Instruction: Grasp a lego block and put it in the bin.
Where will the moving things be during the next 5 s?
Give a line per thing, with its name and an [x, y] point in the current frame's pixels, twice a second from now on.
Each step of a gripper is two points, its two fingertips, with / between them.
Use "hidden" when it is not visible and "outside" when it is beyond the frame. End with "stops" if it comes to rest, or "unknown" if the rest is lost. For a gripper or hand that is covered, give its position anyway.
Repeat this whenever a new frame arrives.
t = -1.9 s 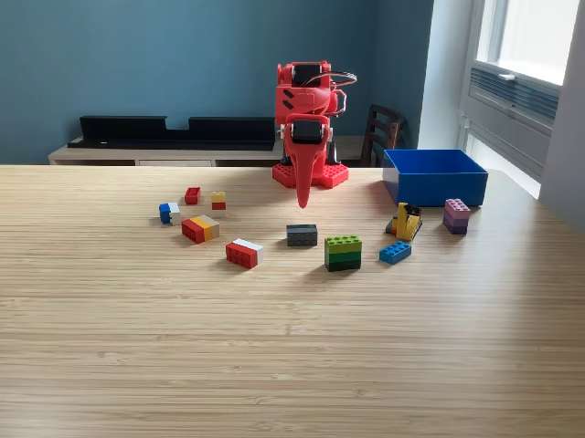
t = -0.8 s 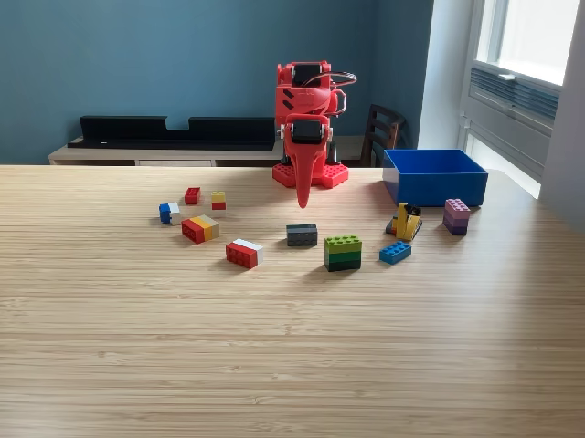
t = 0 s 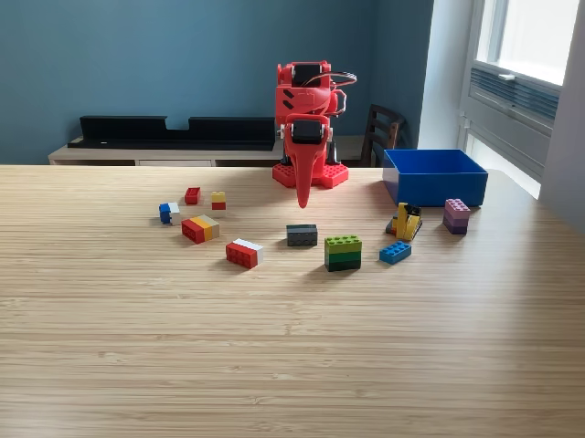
gripper: [303, 205]/[303, 205] [303, 205]/[303, 205] [303, 205]/[303, 205] [303, 205]/[303, 205] [303, 205]/[303, 205] [303, 205]/[303, 205] [303, 205]/[303, 205] [303, 204]/[303, 204] [302, 203]/[302, 203] [304, 216]/[304, 216] [304, 219]/[304, 219]

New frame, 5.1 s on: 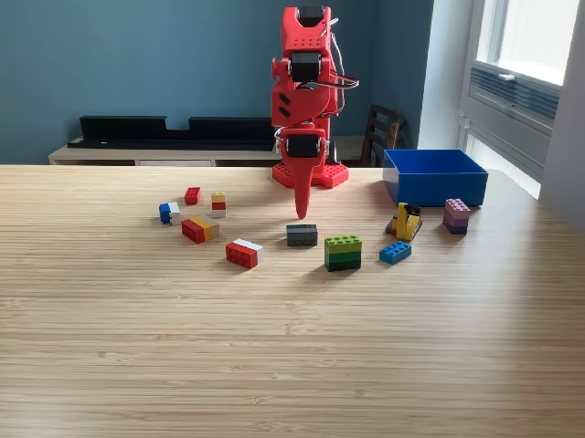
dark gray lego block: [302, 235] [302, 235] [302, 235] [302, 235] [302, 235] [303, 233] [304, 231] [316, 182] [396, 168] [437, 140] [439, 131]
gripper: [304, 218]/[302, 220] [304, 196]/[292, 193] [312, 204]/[304, 207] [309, 223]/[301, 238] [309, 234]/[300, 250] [309, 240]/[305, 245] [309, 238]/[306, 244] [320, 188]/[319, 193] [399, 172]/[405, 176] [435, 141]/[444, 144] [434, 137]/[444, 139]

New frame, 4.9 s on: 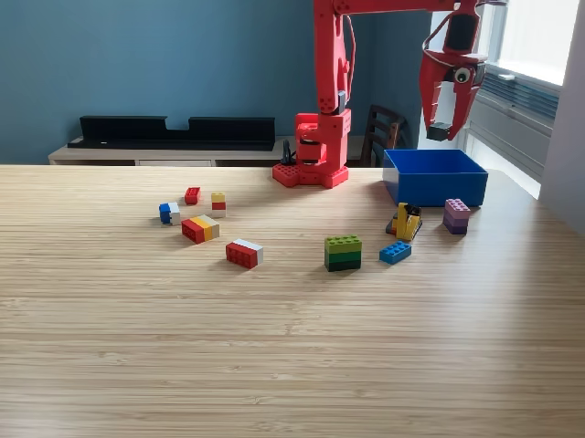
gripper: [435, 136]/[445, 139] [431, 138]/[468, 148] [425, 145]/[434, 148] [364, 161]/[365, 162] [308, 165]/[308, 166] [300, 169]/[300, 170] [283, 176]/[283, 177] [258, 180]/[258, 180] [226, 180]/[225, 180] [207, 175]/[205, 176] [212, 161]/[197, 164]

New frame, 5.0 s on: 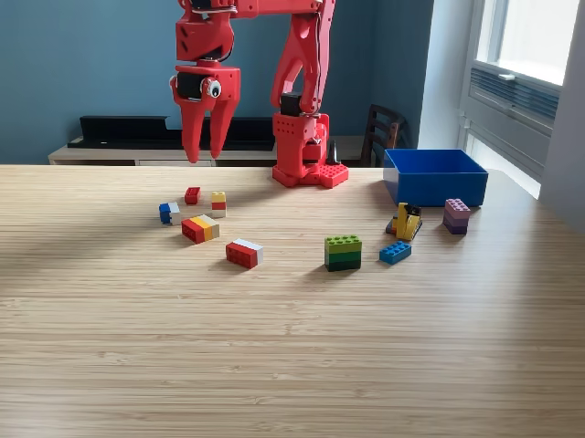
small yellow-red-white lego stack: [218, 204] [218, 204] [218, 204] [218, 204] [218, 204] [224, 204] [225, 204] stops
gripper: [212, 161]/[197, 164] [226, 169]/[212, 172] [204, 175]/[184, 176] [216, 186]/[197, 189] [222, 196]/[204, 201] [224, 204]/[206, 208] [222, 216]/[206, 222] [234, 222]/[220, 230] [240, 221]/[231, 231] [248, 217]/[245, 229] [251, 217]/[250, 221]

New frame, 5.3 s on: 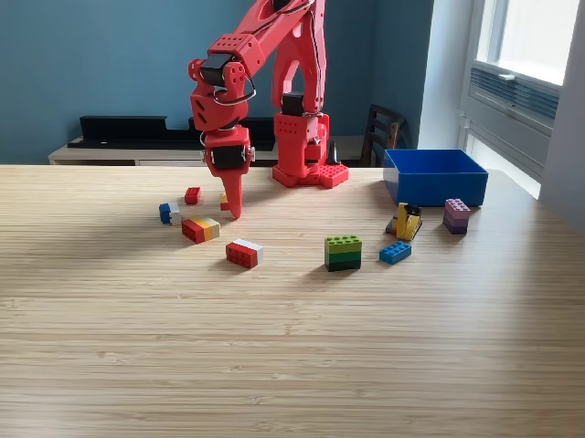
small yellow-red-white lego stack: [229, 204] [228, 204] [238, 202] [249, 200] [266, 139] [372, 136] [448, 121] hidden hidden hidden hidden
gripper: [251, 217]/[250, 222] [245, 218]/[243, 225] [239, 219]/[238, 223] [248, 208]/[245, 212] [263, 154]/[260, 156] [373, 148]/[376, 151] [441, 132]/[448, 134] [430, 134]/[437, 136] [422, 139]/[439, 146] [416, 139]/[416, 139] [292, 143]/[292, 143]

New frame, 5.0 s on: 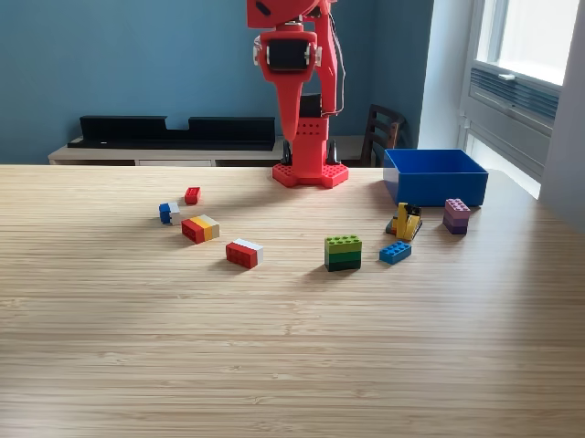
gripper: [292, 143]/[292, 143] [268, 136]/[268, 136] [270, 136]/[270, 136] [281, 139]/[281, 139] [339, 148]/[339, 148] [386, 151]/[386, 151] [396, 154]/[396, 154] [400, 159]/[400, 159] [413, 159]/[413, 159] [418, 164]/[434, 166] [428, 174]/[462, 177]

